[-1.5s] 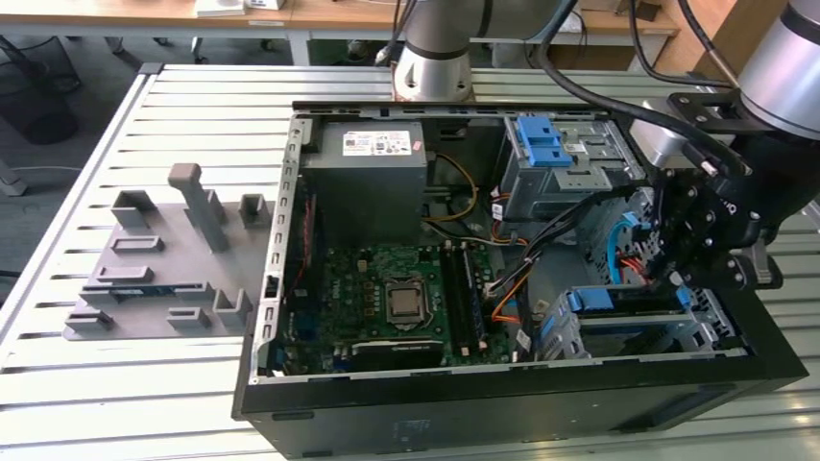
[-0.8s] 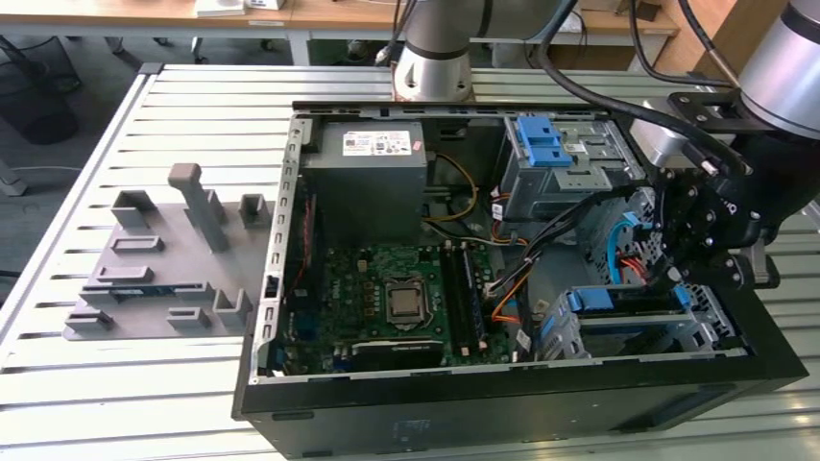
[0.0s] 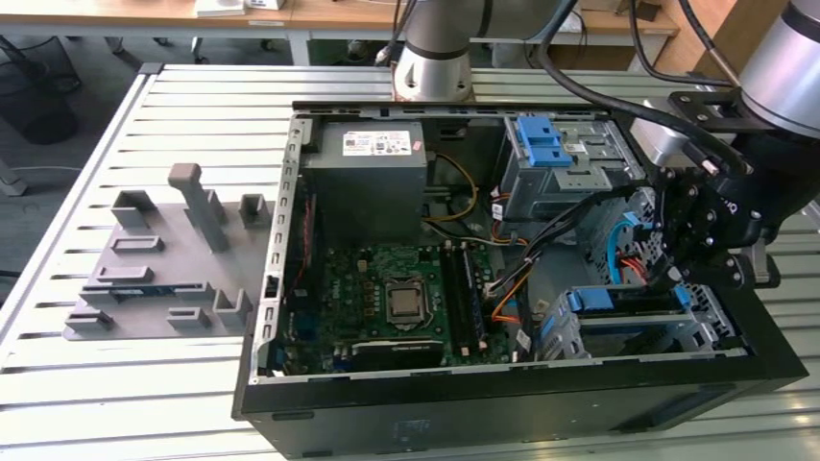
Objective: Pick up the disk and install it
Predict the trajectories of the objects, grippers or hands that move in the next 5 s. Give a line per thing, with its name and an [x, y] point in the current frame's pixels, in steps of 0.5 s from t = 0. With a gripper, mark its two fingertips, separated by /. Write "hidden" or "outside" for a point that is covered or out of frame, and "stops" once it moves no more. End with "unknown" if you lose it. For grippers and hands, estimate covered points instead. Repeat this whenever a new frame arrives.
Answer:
gripper: [663, 281]/[663, 281] [663, 281]/[663, 281] [653, 281]/[654, 282] [648, 282]/[648, 283] [650, 278]/[650, 279] [658, 268]/[658, 268] [657, 262]/[658, 262] [651, 259]/[651, 259] [652, 250]/[652, 250] [651, 241]/[651, 242] [648, 233]/[648, 233]

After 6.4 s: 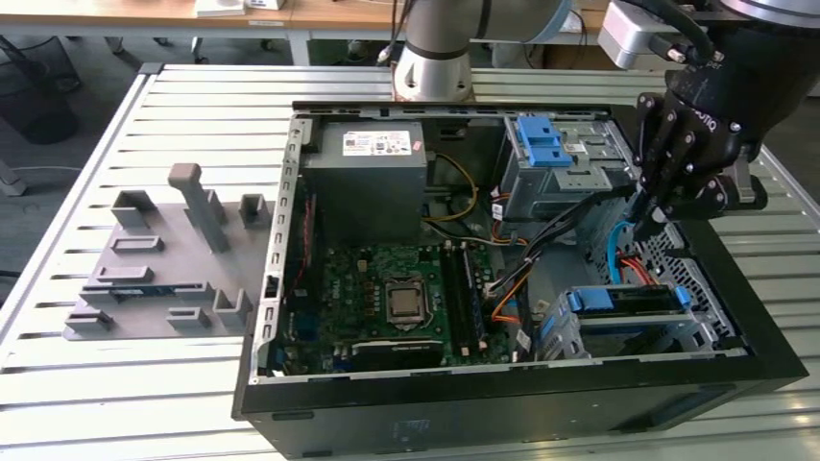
gripper: [644, 224]/[645, 225] [640, 219]/[647, 231] [639, 220]/[646, 232] [638, 221]/[645, 233] [637, 223]/[644, 235] [636, 225]/[643, 237] [635, 227]/[642, 239] [635, 229]/[639, 236] [631, 224]/[633, 229] [630, 230]/[632, 235] [630, 242]/[633, 247]

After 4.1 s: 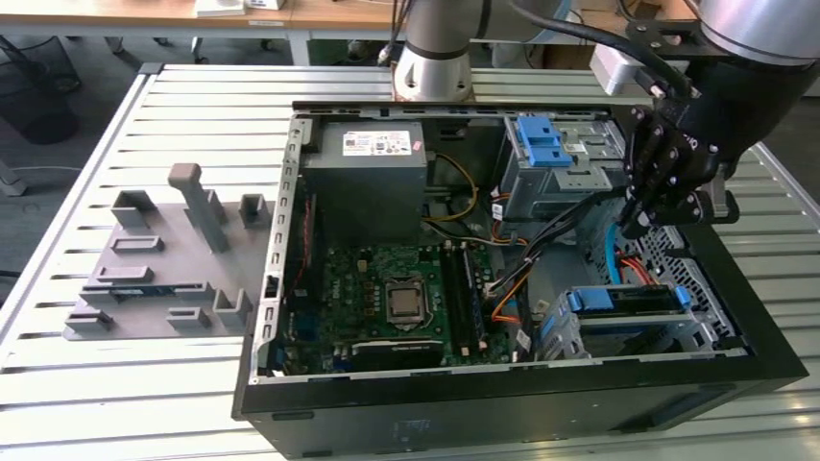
gripper: [631, 225]/[633, 230] [630, 233]/[632, 238] [630, 243]/[633, 249] [631, 251]/[634, 256] [631, 256]/[633, 261] [632, 262]/[634, 267] [632, 266]/[635, 272] [632, 267]/[635, 272] [633, 270]/[635, 276] [633, 275]/[635, 281] [632, 279]/[635, 284]

